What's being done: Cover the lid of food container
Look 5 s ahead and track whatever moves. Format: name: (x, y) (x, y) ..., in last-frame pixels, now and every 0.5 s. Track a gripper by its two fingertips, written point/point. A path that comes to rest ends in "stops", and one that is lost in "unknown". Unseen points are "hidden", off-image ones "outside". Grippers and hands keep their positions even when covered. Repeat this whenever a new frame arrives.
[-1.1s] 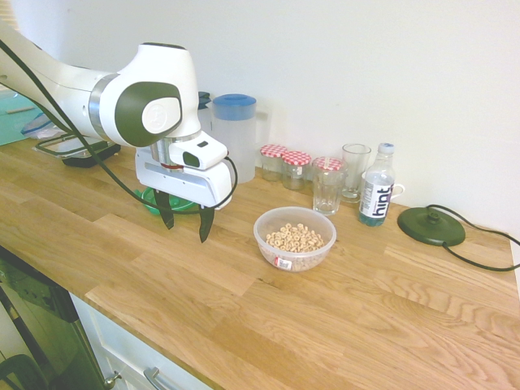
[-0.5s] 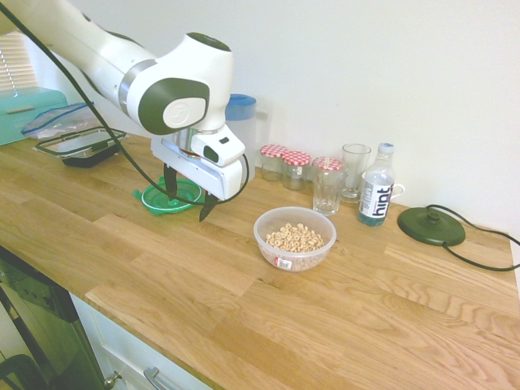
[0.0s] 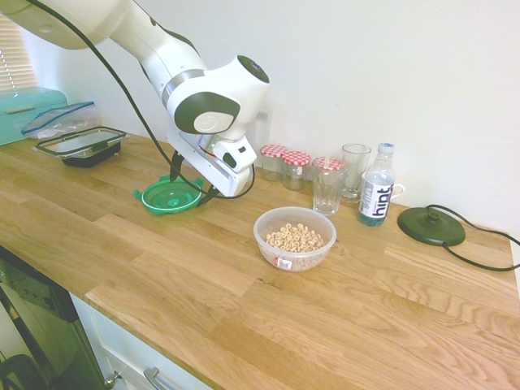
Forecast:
green lid with white handle: (171, 196) (171, 196) (171, 196) (171, 197) (171, 197) (173, 187) (176, 171) (180, 155) (234, 158) (292, 164) (350, 169)
gripper: (200, 203)/(176, 180) (200, 207)/(180, 184) (195, 204)/(180, 179) (196, 209)/(183, 182) (195, 210)/(187, 194) (191, 207)/(189, 204) (182, 181)/(181, 179) (208, 146)/(206, 145) (267, 112)/(264, 113) (325, 104)/(323, 106) (348, 119)/(346, 122)

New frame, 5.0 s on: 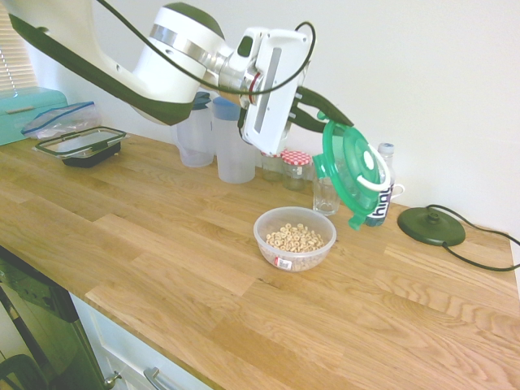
green lid with white handle: (350, 169) (331, 193) (314, 201) (308, 205) (303, 207) (297, 203) (295, 207) (287, 211) (282, 218) (281, 224) (281, 224)
clear plastic bowl of cereal: (294, 239) (294, 239) (294, 239) (291, 238) (288, 238) (286, 237) (280, 236) stops
gripper: (348, 119)/(346, 122) (319, 152)/(318, 154) (306, 159)/(305, 161) (297, 165)/(296, 167) (295, 169)/(294, 171) (288, 164)/(288, 166) (286, 169)/(286, 171) (280, 170)/(277, 179) (263, 179)/(251, 202) (242, 169)/(218, 191) (200, 165)/(167, 168)

